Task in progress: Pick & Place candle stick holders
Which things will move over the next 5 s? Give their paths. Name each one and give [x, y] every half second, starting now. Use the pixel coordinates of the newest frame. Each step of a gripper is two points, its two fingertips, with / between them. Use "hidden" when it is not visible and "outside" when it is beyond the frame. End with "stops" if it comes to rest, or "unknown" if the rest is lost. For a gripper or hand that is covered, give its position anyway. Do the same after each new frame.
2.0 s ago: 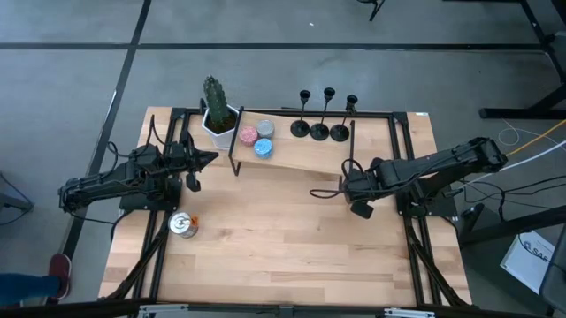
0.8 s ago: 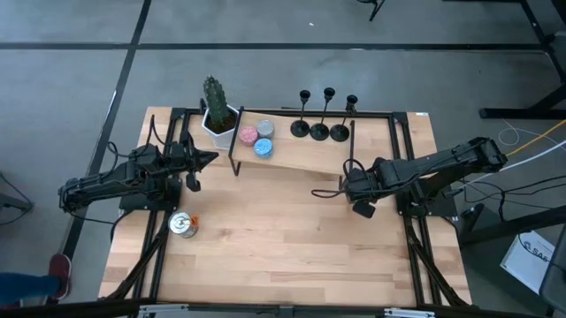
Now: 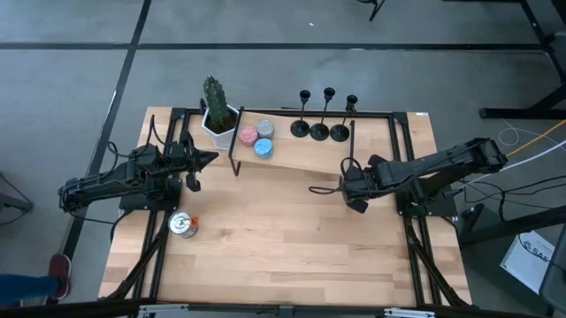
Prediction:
orange drink can with silver top: hidden hidden hidden [337, 211] [331, 214] [326, 216] [326, 216] [326, 216] hidden [322, 207] [321, 202]
robot's right gripper: [358, 187]/[362, 180] [358, 188]/[361, 181] [348, 197]/[351, 190] [331, 213]/[334, 206] [318, 215]/[319, 207] [317, 227]/[318, 219] [319, 231]/[320, 223] [321, 228]/[323, 220] [320, 220]/[321, 214] [320, 213]/[320, 213] [316, 210]/[316, 210]

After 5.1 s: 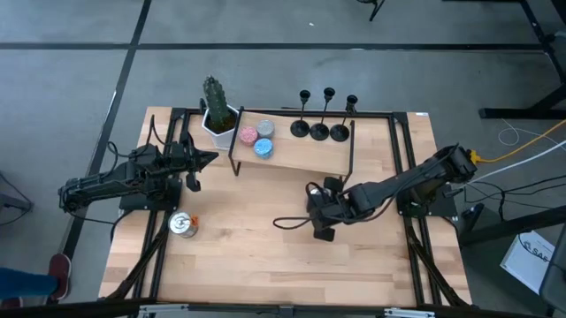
orange drink can with silver top: [321, 201] [320, 187] [328, 167] [332, 156] [331, 154] stops
robot's right gripper: [315, 208]/[315, 208] [316, 196]/[316, 196] [325, 174]/[325, 174] [333, 157]/[333, 157] [330, 160]/[330, 160] [329, 160]/[329, 160] [329, 157]/[330, 156] [328, 155]/[329, 151] [313, 150]/[314, 146] [302, 146]/[304, 142] [301, 145]/[303, 141]

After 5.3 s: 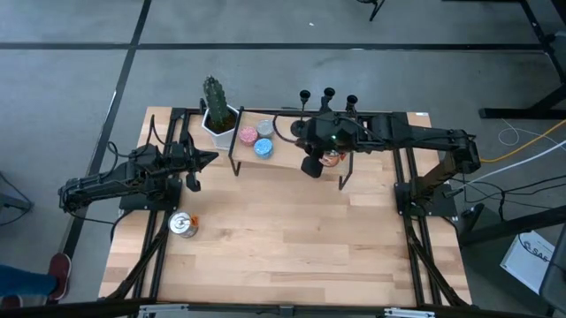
robot's right gripper: [297, 145]/[298, 141] [282, 157]/[283, 152] [267, 170]/[267, 165] [262, 182]/[261, 177] [255, 190]/[254, 185] [252, 189]/[251, 184] [247, 192]/[246, 187] [246, 197]/[245, 192] [245, 196]/[244, 191] [267, 226]/[266, 222] [283, 284]/[281, 279]

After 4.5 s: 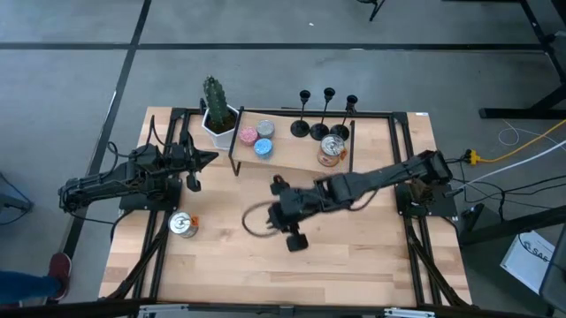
orange drink can with silver top: [183, 224] [183, 224] [183, 224] [183, 224] [183, 224] [183, 224] [183, 224] [183, 224] [184, 224] [194, 220] [215, 214]
robot's left gripper: [218, 154]/[218, 154] [218, 154]/[218, 154] [219, 157]/[219, 157] [221, 163]/[221, 167] [222, 180]/[220, 187] [206, 214]/[202, 221] [183, 228]/[182, 235] [181, 229]/[181, 237] [185, 228]/[185, 236] [190, 226]/[190, 226] [210, 219]/[210, 219]
robot's right gripper: [267, 226]/[266, 222] [283, 284]/[281, 279] [278, 285]/[276, 280] [289, 274]/[287, 270] [290, 261]/[289, 256] [291, 261]/[289, 257] [289, 256]/[288, 252] [287, 251]/[286, 247] stops

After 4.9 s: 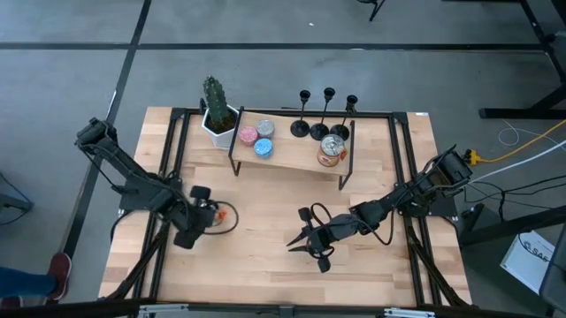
orange drink can with silver top: [211, 215] [232, 212] [239, 214] [245, 215] [249, 215] [252, 215] [252, 215] [252, 215] [252, 215] [254, 211] [259, 212]
robot's left gripper: [206, 221]/[206, 221] [227, 218]/[227, 218] [237, 220]/[237, 220] [237, 220]/[237, 220] [242, 218]/[242, 219] [245, 221]/[245, 221] [245, 220]/[244, 221] [245, 221]/[243, 222] [246, 220]/[243, 223] [247, 217]/[247, 217] [253, 218]/[252, 218]
robot's right gripper: [288, 250]/[286, 246] [288, 250]/[286, 245] [284, 243]/[283, 238] [300, 227]/[299, 223] [320, 213]/[319, 208] [333, 202]/[332, 197] [340, 207]/[339, 202] [347, 198]/[346, 194] stops

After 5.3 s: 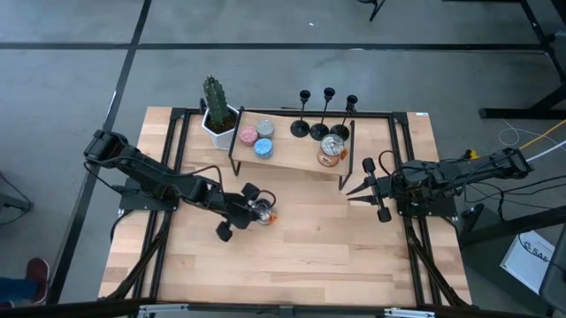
orange drink can with silver top: [263, 212] [274, 204] [285, 197] [297, 168] [303, 151] stops
robot's left gripper: [257, 219]/[257, 219] [264, 217]/[264, 217] [276, 205]/[276, 205] [296, 173]/[296, 173] [302, 157]/[302, 157] [300, 156]/[300, 156] [301, 155]/[301, 157] [301, 145]/[300, 151] [271, 146]/[271, 150] [239, 156]/[240, 157] [221, 159]/[221, 159]

